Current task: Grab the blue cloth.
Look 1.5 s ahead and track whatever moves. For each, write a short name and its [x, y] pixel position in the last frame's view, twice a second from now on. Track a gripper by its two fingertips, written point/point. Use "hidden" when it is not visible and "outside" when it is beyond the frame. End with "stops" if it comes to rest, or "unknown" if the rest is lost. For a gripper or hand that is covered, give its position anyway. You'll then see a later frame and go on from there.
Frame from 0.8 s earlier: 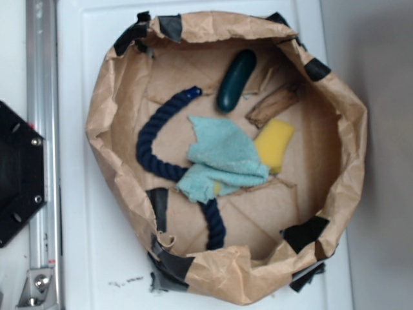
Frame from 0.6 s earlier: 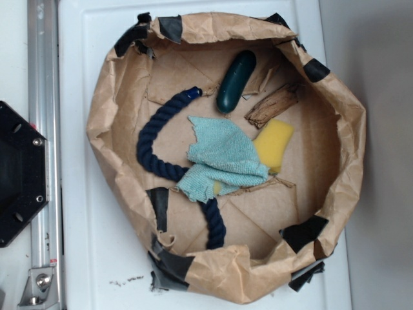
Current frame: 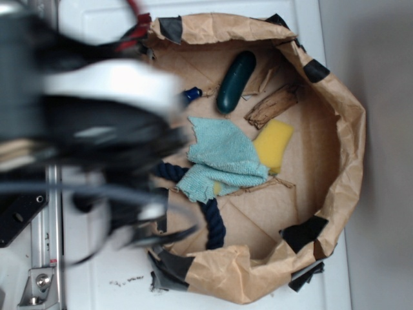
yellow sponge: [273, 146] [274, 146] [279, 146] [285, 146]
black robot gripper: [155, 173]/[158, 107] [249, 176]/[247, 116] [238, 170]/[238, 131] [227, 165]/[229, 147]

